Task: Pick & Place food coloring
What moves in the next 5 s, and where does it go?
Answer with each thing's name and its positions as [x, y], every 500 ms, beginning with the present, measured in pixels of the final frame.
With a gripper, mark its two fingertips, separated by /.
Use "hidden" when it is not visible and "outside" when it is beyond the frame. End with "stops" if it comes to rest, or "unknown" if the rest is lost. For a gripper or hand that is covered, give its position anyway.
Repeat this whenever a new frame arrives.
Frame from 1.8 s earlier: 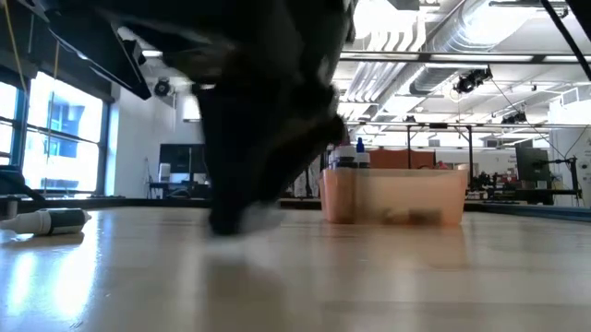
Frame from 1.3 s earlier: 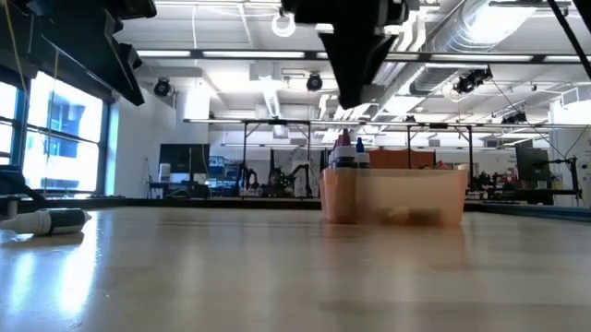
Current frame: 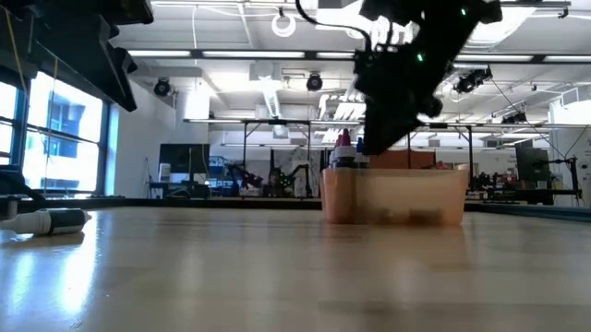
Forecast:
dark food coloring bottle with white cap: [59, 219] [59, 219] [59, 219] [51, 218] [42, 218] [35, 218] stops
robot's left gripper: [136, 108]/[125, 99] [83, 161]/[71, 150] [93, 185]/[88, 178] [89, 214]/[85, 208] [79, 218]/[75, 214] [75, 219]/[67, 219] [55, 154]/[41, 151] [50, 190]/[41, 187] [52, 192]/[43, 189] [37, 224]/[28, 227] [35, 226]/[25, 230]
robot's right gripper: [365, 154]/[374, 153] [320, 63]/[333, 73] [298, 23]/[316, 37] [264, 44]/[287, 55] [261, 41]/[283, 52] stops

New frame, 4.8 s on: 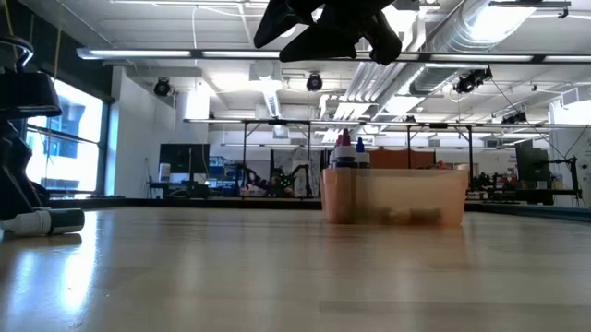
dark food coloring bottle with white cap: [35, 218] [35, 218] [120, 146] [299, 39] [379, 87] [405, 138] [405, 138] [427, 217] stops
robot's left gripper: [34, 226]/[23, 231] [34, 226]/[27, 229] [90, 175]/[88, 173] [310, 36]/[312, 25] [394, 85]/[399, 80] [405, 145]/[411, 143] [407, 145]/[412, 142] [388, 134]/[401, 129] [274, 30]/[276, 14] [148, 45]/[139, 30] [110, 80]/[105, 69]
robot's right gripper: [257, 43]/[279, 55] [257, 43]/[279, 55] outside [444, 2]/[446, 18] [475, 104]/[477, 103] [502, 133]/[504, 135] [491, 123]/[493, 127] [487, 119]/[489, 124] [426, 71]/[425, 81] outside/[222, 25] [28, 111]/[49, 118]

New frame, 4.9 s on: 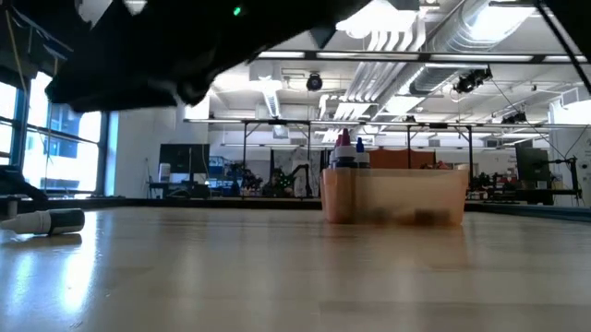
dark green food coloring bottle with white cap: [45, 222] [45, 222] [52, 221] [44, 222] [41, 223] [39, 224] [35, 222] [37, 222] [37, 222] [32, 222] [69, 188]
robot's right gripper: [48, 90]/[68, 99] [34, 200]/[51, 198] [63, 224]/[79, 221] [66, 224]/[74, 222] [51, 221]/[68, 214] [35, 213]/[55, 207] [40, 217]/[59, 211] [39, 194]/[65, 195] [7, 195]/[39, 198] [28, 232]/[55, 226] [31, 205]/[50, 204]

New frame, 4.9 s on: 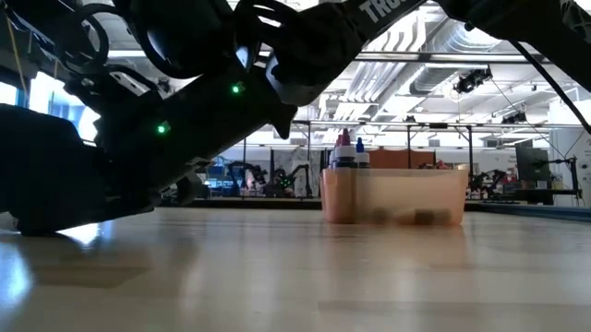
dark green food coloring bottle with white cap: [28, 221] [233, 56] [389, 88] [431, 174] [426, 210] [428, 216] stops
robot's left gripper: [108, 80]/[103, 69] [108, 80]/[103, 69] [106, 81]/[100, 69] [102, 82]/[96, 70] [100, 83]/[93, 70] [90, 65]/[83, 49] [89, 1]/outside [105, 6]/outside [94, 20]/outside [98, 44]/[58, 23] [101, 56]/[62, 43]
robot's right gripper: [30, 224]/[49, 221] [238, 55]/[243, 59] [390, 93]/[393, 90] [439, 167]/[439, 161] [423, 153]/[423, 147] [390, 30]/[390, 33] outside [524, 1]/[499, 18] [528, 31]/[502, 42] [496, 48]/[479, 58] [496, 49]/[479, 58]

